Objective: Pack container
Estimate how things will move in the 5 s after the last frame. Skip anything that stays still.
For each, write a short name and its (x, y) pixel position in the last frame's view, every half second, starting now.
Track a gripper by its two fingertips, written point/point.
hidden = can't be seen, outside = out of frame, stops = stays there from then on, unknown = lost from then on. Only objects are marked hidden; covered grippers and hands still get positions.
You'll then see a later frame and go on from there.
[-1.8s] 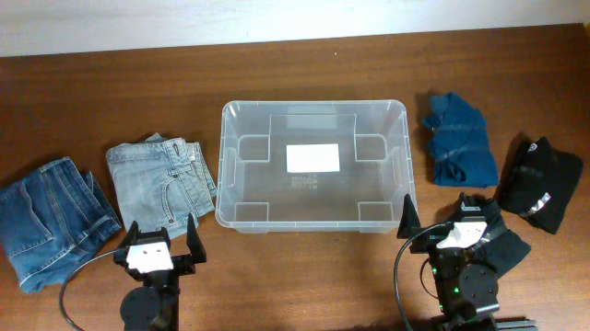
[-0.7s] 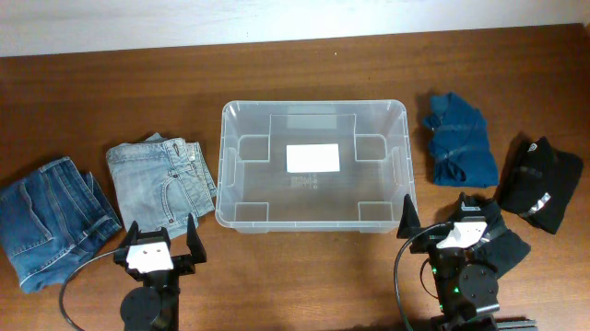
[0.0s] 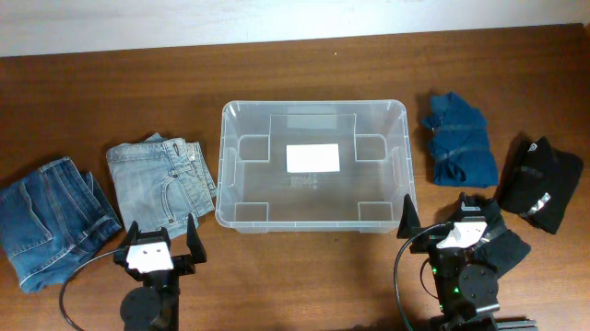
robot's right gripper: (409, 198)/(457, 199) (409, 198)/(457, 199) (409, 197)/(457, 198) (419, 190)/(472, 189) (461, 148)/(530, 158) (496, 86)/(562, 96) (527, 107)/(575, 129) (496, 133)/(532, 148) (480, 150)/(499, 162) (484, 155)/(488, 158) (487, 149)/(487, 150)

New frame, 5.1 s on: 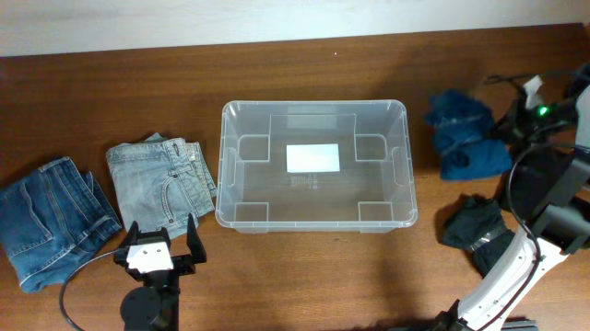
teal taped garment bundle: (466, 137) (475, 98) (398, 95) (315, 111) (271, 140) (267, 154) (264, 168) (264, 174) stops
robot's right gripper: (494, 140)/(494, 140) (506, 99)/(506, 100) (425, 83)/(426, 84) (318, 108)/(319, 109) (287, 140)/(287, 140) (280, 156)/(280, 157) (278, 167)/(278, 167) (270, 169)/(287, 176) (254, 179)/(292, 175) (266, 183)/(301, 172) (308, 174)/(308, 174)

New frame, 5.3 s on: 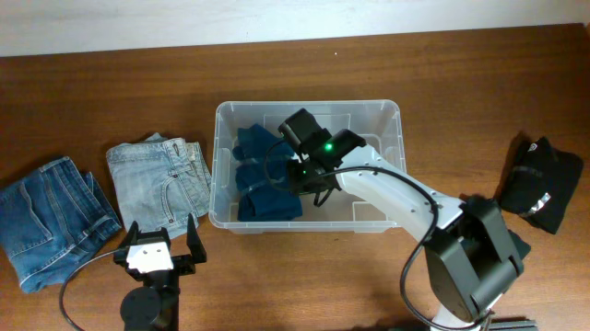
black garment bundle with white logo: (541, 185) (541, 185) (541, 185) (541, 185) (541, 185) (541, 185) (541, 185) (541, 185) (539, 185) (536, 183) (532, 170)
robot's right gripper: (308, 180)/(308, 180) (300, 189)/(300, 189) (292, 192)/(294, 192) (277, 190)/(279, 190) (346, 134)/(352, 136) (550, 159)/(566, 180) outside outside (551, 176)/(575, 200) (551, 179)/(572, 199) (553, 180)/(554, 182)

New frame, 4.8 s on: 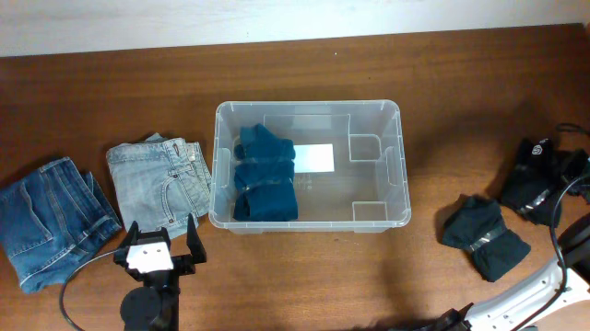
black garment bundle with white logo: (535, 181) (527, 154) (441, 114) (369, 132) (327, 152) (319, 169) (320, 182) stops
robot's right gripper: (562, 184)/(563, 185) (552, 152)/(553, 153) (451, 102)/(452, 102) (339, 112)/(340, 112) (324, 133)/(326, 133) (328, 156)/(329, 156) (314, 163)/(344, 173) (309, 161)/(350, 163) (339, 158)/(339, 158) (317, 179)/(320, 179) (339, 156)/(353, 155)

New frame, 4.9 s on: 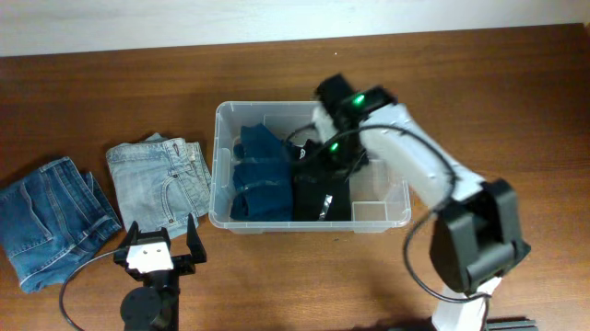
small dark taped garment bundle: (486, 237) (486, 237) (486, 237) (486, 237) (483, 237) (479, 237) (475, 236) (482, 212) (474, 174) (420, 169) (365, 164)
robot's right gripper: (325, 173)/(338, 171) (458, 139)/(473, 145) (544, 205)/(552, 220) (524, 251)/(531, 267) (516, 247)/(532, 282) (501, 244)/(517, 279) (500, 248)/(505, 261) (504, 237)/(504, 238) (501, 143)/(501, 144) (385, 125)/(385, 125) (367, 147)/(368, 148)

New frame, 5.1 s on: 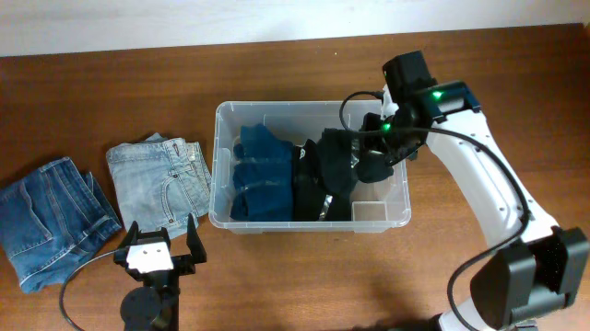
small dark taped garment bundle: (354, 163) (357, 165) (359, 167) (360, 168) (361, 172) (362, 174) (360, 175) stops
robot's right gripper: (370, 151)/(371, 151) (364, 148)/(390, 153) (371, 137)/(381, 136) (371, 154)/(374, 153) (368, 178)/(372, 178) (366, 169)/(371, 168) (363, 180)/(368, 179) (367, 141)/(375, 140) (373, 171)/(379, 171) (369, 152)/(377, 151) (346, 170)/(354, 169)

